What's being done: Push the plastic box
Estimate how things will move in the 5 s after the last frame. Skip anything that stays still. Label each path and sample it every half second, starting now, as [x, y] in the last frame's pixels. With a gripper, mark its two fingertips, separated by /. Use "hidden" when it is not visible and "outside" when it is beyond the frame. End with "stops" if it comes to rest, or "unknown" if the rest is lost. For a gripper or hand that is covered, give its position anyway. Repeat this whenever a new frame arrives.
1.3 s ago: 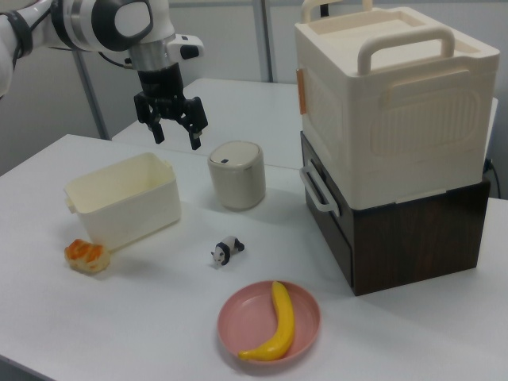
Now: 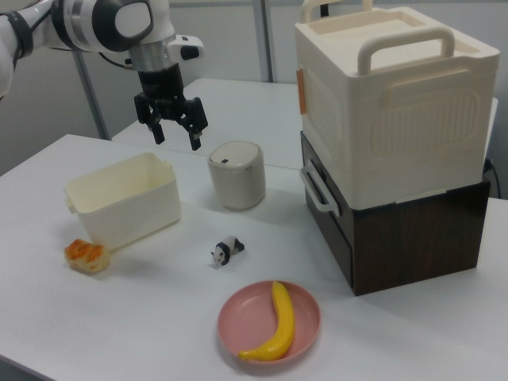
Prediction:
cream plastic box: [125, 201] [125, 201] [125, 201] [125, 201] [125, 201] [125, 201] [123, 198] [120, 192] [116, 186] stops
gripper: [196, 148]/[163, 143] [196, 149]/[163, 144] [193, 152]/[156, 150] [180, 156]/[139, 163] [161, 175]/[123, 185] [155, 190]/[120, 202] [153, 199]/[119, 212] [146, 199]/[111, 210] [136, 191]/[101, 201] [144, 184]/[111, 195] [161, 164]/[125, 174]

